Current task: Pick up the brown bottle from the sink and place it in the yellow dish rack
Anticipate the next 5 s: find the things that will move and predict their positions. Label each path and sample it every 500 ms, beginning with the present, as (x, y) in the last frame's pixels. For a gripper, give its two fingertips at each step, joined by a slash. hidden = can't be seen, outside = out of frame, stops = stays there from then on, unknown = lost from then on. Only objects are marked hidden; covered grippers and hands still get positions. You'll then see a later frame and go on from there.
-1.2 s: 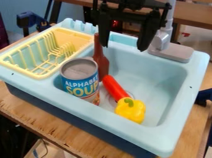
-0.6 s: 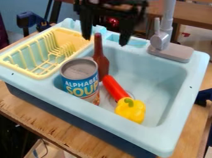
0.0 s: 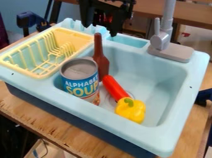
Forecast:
brown bottle: (100, 60) (100, 60) (100, 60) (100, 60) (100, 50) (95, 35) (73, 18) (53, 12) (54, 21) (54, 30) (54, 32)
black robot gripper: (86, 27)/(113, 36) (86, 32)/(112, 41) (82, 36)/(108, 43) (86, 45)/(107, 48) (90, 35)/(105, 37) (88, 17)/(99, 19) (76, 1)/(85, 3) outside outside (47, 16)/(58, 17) outside

